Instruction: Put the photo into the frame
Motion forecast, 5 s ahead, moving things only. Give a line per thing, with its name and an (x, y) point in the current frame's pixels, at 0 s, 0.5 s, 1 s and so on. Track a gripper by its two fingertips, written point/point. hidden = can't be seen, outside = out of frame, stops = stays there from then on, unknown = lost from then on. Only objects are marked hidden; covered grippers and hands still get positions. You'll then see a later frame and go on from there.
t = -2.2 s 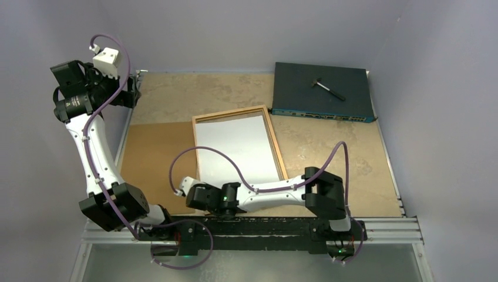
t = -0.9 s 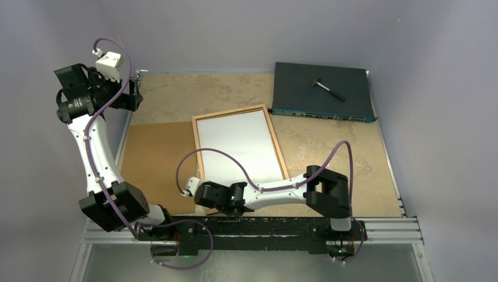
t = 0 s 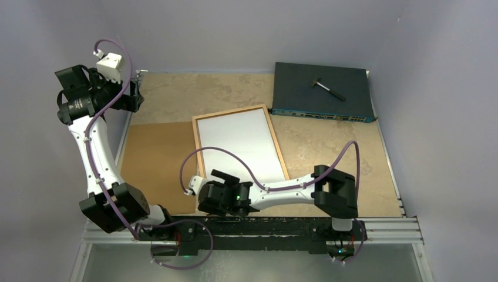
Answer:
robot's left gripper: (117, 90)/(143, 97) (117, 90)/(143, 98) (123, 112)/(146, 118) (118, 147)/(136, 151) (111, 156)/(129, 160) (104, 155)/(123, 159) (97, 160)/(116, 165) (96, 164)/(115, 170) (99, 166)/(116, 172) (109, 173)/(124, 181) (111, 173)/(126, 181)
robot's right gripper: (218, 202)/(226, 180) (211, 196)/(223, 174) (240, 143)/(261, 135) (180, 175)/(199, 163) (176, 177)/(196, 167) (175, 176)/(195, 166) (176, 177)/(196, 168) (173, 174)/(193, 166) (173, 166)/(194, 160) (173, 162)/(193, 157) (173, 159)/(192, 156)

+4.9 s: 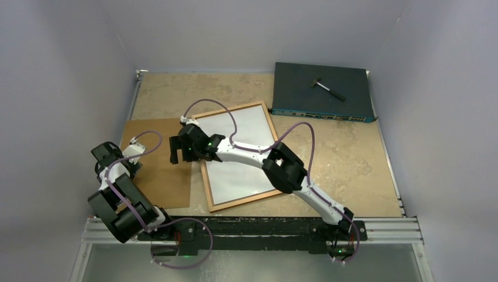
robot's left gripper: (111, 173)/(125, 181) (106, 158)/(123, 165) (95, 162)/(113, 168) (98, 166)/(115, 171) (106, 174)/(121, 181) (109, 175)/(123, 183) (114, 170)/(128, 177) (100, 166)/(113, 171) (98, 172)/(110, 177) (108, 178)/(112, 180) (114, 180)/(117, 181)

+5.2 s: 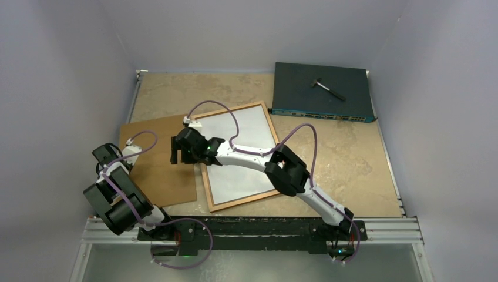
robot's right gripper: (172, 160)/(191, 159) (172, 164)/(192, 160) (177, 166)/(196, 161) (170, 168)/(189, 164) (163, 156)/(183, 153) (177, 167)/(197, 162) (177, 169)/(196, 163) (175, 170)/(195, 164) (174, 170)/(194, 165) (171, 170)/(190, 166) (170, 164)/(189, 163)

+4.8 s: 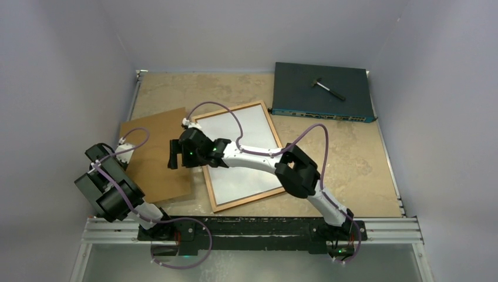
brown backing board: (154, 157) (159, 157) (161, 155) (163, 153) (161, 153) stops
robot's left gripper: (117, 180)/(117, 180) (124, 173)/(125, 174) (123, 179)/(126, 180) (117, 172)/(126, 175) (113, 173)/(121, 175) (113, 174)/(120, 175) (113, 174)/(118, 175) (117, 174)/(120, 175) (119, 175)/(121, 175) (115, 173)/(120, 174) (115, 173)/(119, 173)
robot's right gripper: (169, 166)/(188, 164) (179, 156)/(197, 157) (177, 170)/(197, 165) (181, 171)/(200, 164) (178, 174)/(197, 167) (182, 172)/(202, 165) (179, 175)/(199, 167) (176, 173)/(196, 169) (170, 170)/(189, 167) (179, 167)/(199, 160) (175, 170)/(195, 163)

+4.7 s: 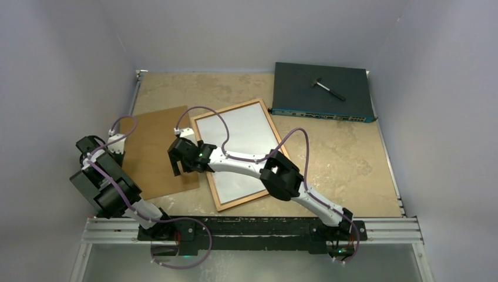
brown backing board: (159, 153) (158, 153) (157, 153) (164, 150) (181, 147) (190, 148) stops
robot's left gripper: (114, 173)/(120, 174) (115, 176)/(118, 176) (116, 175)/(119, 176) (120, 169)/(124, 171) (143, 159)/(147, 161) (149, 160)/(152, 161) (143, 159)/(149, 161) (143, 159)/(147, 160) (147, 157)/(149, 157) (151, 153)/(153, 154) (151, 153)/(153, 153)
robot's right gripper: (179, 168)/(199, 161) (172, 171)/(192, 165) (172, 171)/(192, 168) (167, 161)/(186, 160) (195, 162)/(213, 164) (211, 157)/(228, 160) (220, 140)/(235, 140) (221, 143)/(233, 143) (218, 144)/(228, 144) (216, 141)/(222, 143) (216, 142)/(218, 143)

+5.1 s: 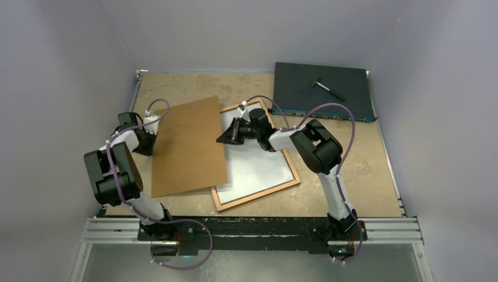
brown backing board: (188, 146) (189, 144) (191, 108) (198, 81) (196, 80) (185, 88) (175, 97) (177, 109) (179, 121) stops
robot's left gripper: (151, 153)/(153, 153) (155, 156)/(157, 156) (135, 106)/(154, 114) (151, 108)/(166, 132) (161, 119)/(168, 139) (164, 114)/(169, 129) (168, 124)/(169, 126) (168, 127)/(168, 128) (167, 132)/(167, 133) (165, 125)/(165, 127) (167, 126)/(167, 127)
robot's right gripper: (217, 141)/(217, 141) (204, 139)/(205, 139) (201, 124)/(201, 124) (223, 76)/(223, 76) (217, 78)/(217, 79) (206, 93)/(206, 93) (198, 98)/(198, 98) (196, 111)/(202, 117) (218, 111)/(224, 108) (231, 125)/(239, 105) (217, 136)/(222, 115)

